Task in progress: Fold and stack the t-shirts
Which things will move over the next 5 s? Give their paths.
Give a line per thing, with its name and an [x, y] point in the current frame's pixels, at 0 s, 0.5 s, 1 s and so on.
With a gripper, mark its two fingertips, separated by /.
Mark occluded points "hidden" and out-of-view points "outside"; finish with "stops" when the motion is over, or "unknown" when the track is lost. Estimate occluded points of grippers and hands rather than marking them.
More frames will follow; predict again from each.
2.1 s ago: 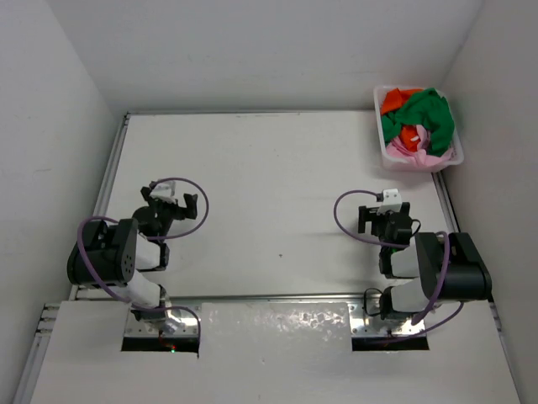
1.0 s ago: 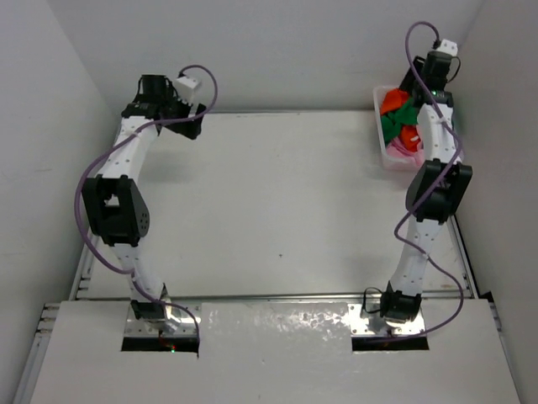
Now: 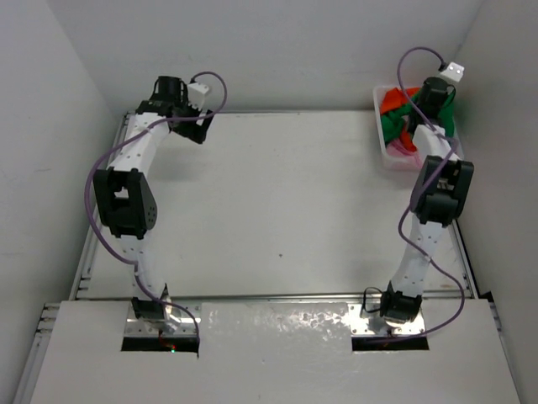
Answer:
green t-shirt: [420, 116] [423, 102] [441, 60] [387, 109] [305, 185] [289, 199] [284, 196] [270, 188] [270, 182] [300, 180] [296, 181]
robot's left gripper: [183, 126]/[206, 138] [186, 135]/[208, 147] [191, 130]/[214, 140] [152, 109]/[180, 112] [143, 130]/[172, 135] [221, 138]/[241, 154] [229, 145]/[233, 150] [190, 136]/[191, 138] [151, 106]/[154, 107] [192, 159]/[194, 160] [188, 176]/[191, 176]
robot's right gripper: [430, 97]/[431, 98] [447, 61]/[448, 61] outside outside [270, 147]/[292, 145] [315, 187]/[331, 185] [315, 255]/[322, 253] [328, 211]/[328, 211] [365, 137]/[365, 137] [324, 117]/[350, 116] [338, 157]/[341, 157]

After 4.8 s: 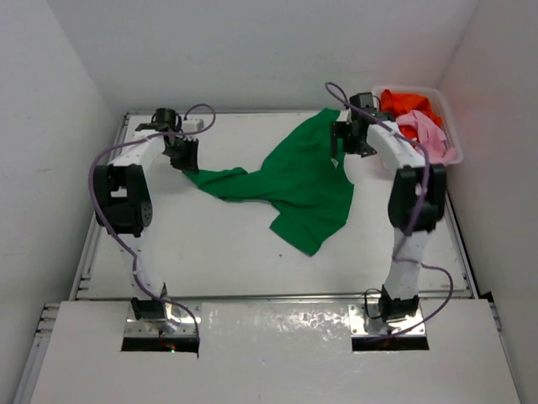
green t-shirt: [296, 181] [296, 181] [295, 180] [287, 172] [277, 161] [275, 135] [258, 165] [247, 191] [247, 191] [250, 183] [251, 120]
robot's left gripper: [197, 172]/[199, 173] [172, 171]/[181, 173] [175, 172]/[189, 178] [189, 170]/[203, 179] [187, 131]/[189, 132] [150, 76]/[152, 77] [144, 228]/[159, 237] [161, 229]/[173, 241] [180, 234]/[187, 253] [182, 234]/[182, 235] [175, 68]/[176, 69]
robot's right gripper: [334, 156]/[360, 155] [321, 232]/[339, 234] [303, 233]/[311, 235] [307, 233]/[308, 233] [319, 151]/[319, 151] [357, 86]/[358, 86] [332, 209]/[333, 209] [323, 213]/[323, 213] [321, 217]/[322, 217] [321, 217]/[321, 217] [330, 85]/[330, 86]

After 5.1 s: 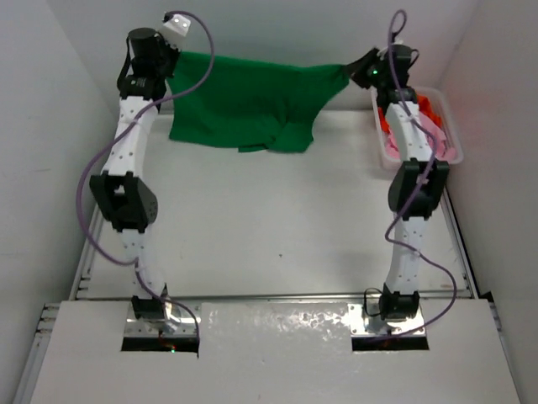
green t-shirt: [250, 101] [281, 113] [264, 188] [263, 188] [263, 184] [262, 181] [262, 181] [262, 181] [261, 186] [255, 206] [254, 210]
robot's left gripper: [166, 52]/[168, 53] [170, 96]/[172, 97] [168, 213]/[169, 215] [163, 216]/[165, 218] [167, 202]/[168, 204] [165, 196]/[171, 201] [135, 175]/[150, 181] [154, 207]/[172, 211] [168, 213]/[170, 213] [155, 232]/[157, 233] [137, 236]/[154, 242]
robot's right gripper: [343, 68]/[343, 68] [357, 106]/[358, 106] [339, 230]/[339, 230] [334, 222]/[335, 222] [335, 200]/[335, 200] [331, 192]/[334, 193] [339, 176]/[348, 176] [338, 218]/[359, 222] [348, 224]/[348, 224] [350, 249]/[351, 249] [358, 238]/[372, 243]

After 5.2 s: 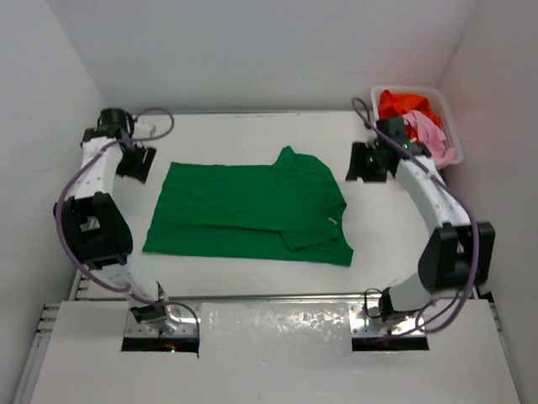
green t-shirt: [254, 210] [254, 210] [253, 213] [251, 216] [250, 221] [250, 221] [251, 218] [253, 212] [255, 208] [254, 212] [253, 215]
robot's left gripper: [127, 176]/[146, 182] [159, 173]/[177, 173] [173, 169]/[175, 169] [175, 181]/[176, 181] [172, 188]/[173, 189] [170, 189]/[172, 189] [169, 185]/[171, 186] [164, 159]/[166, 160] [167, 166]/[169, 166] [165, 189]/[167, 189] [165, 193]/[167, 193]
robot's right gripper: [349, 179]/[364, 180] [314, 162]/[328, 162] [310, 168]/[311, 168] [308, 190]/[309, 190] [298, 226]/[305, 219] [294, 199]/[305, 198] [299, 212]/[303, 212] [315, 158]/[316, 158] [324, 170]/[325, 170] [321, 214]/[332, 209] [328, 192]/[332, 192]

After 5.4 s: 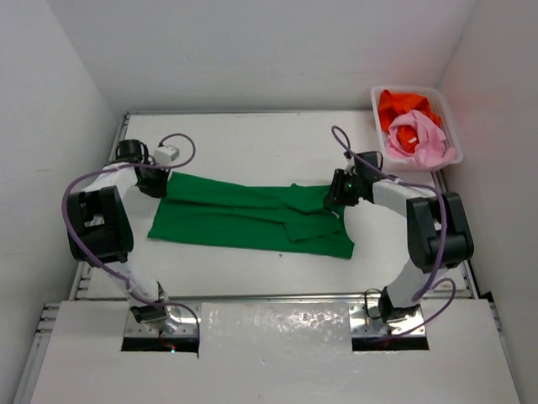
green t-shirt: [252, 217] [252, 217] [252, 216] [252, 215] [252, 215] [253, 214] [257, 202] [257, 203] stops
robot's left gripper: [165, 193]/[167, 194] [166, 192]/[167, 193] [166, 185]/[167, 185] [174, 159]/[175, 160] [179, 172]/[181, 173] [179, 172]/[181, 172] [176, 151]/[177, 151] [175, 144]/[176, 144] [172, 175]/[173, 175] [169, 183]/[171, 183] [170, 181]/[171, 182]
robot's right gripper: [325, 200]/[333, 202] [328, 202]/[331, 203] [331, 196]/[331, 196] [326, 154]/[326, 154] [321, 176]/[332, 179] [319, 186]/[320, 186] [324, 134]/[324, 134] [332, 130]/[332, 130] [337, 173]/[338, 173] [329, 168]/[335, 170] [324, 166]/[333, 170]

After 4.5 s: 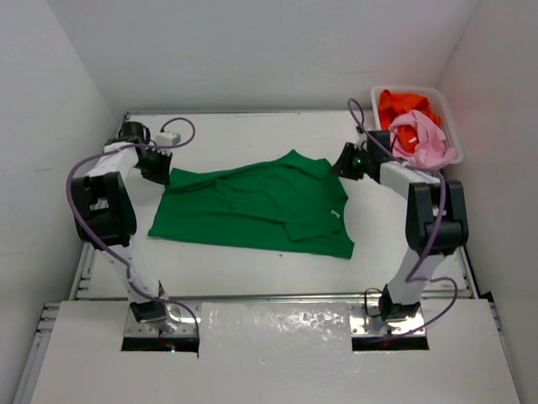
robot's left gripper: [169, 183]/[170, 183] [170, 182]/[171, 183] [171, 181]/[172, 182] [170, 180]/[172, 180] [170, 168]/[172, 169] [176, 146]/[177, 146] [173, 170]/[174, 170] [169, 197]/[170, 197] [164, 160]/[176, 164] [307, 183]/[312, 193] [302, 195]/[307, 203]
robot's right gripper: [330, 172]/[335, 174] [324, 167]/[333, 171] [320, 170]/[323, 171] [323, 174]/[324, 174] [332, 189]/[333, 189] [334, 146]/[334, 146] [340, 178]/[341, 178] [336, 209]/[337, 209] [333, 216]/[333, 216] [332, 223]/[332, 223] [330, 223]/[331, 223]

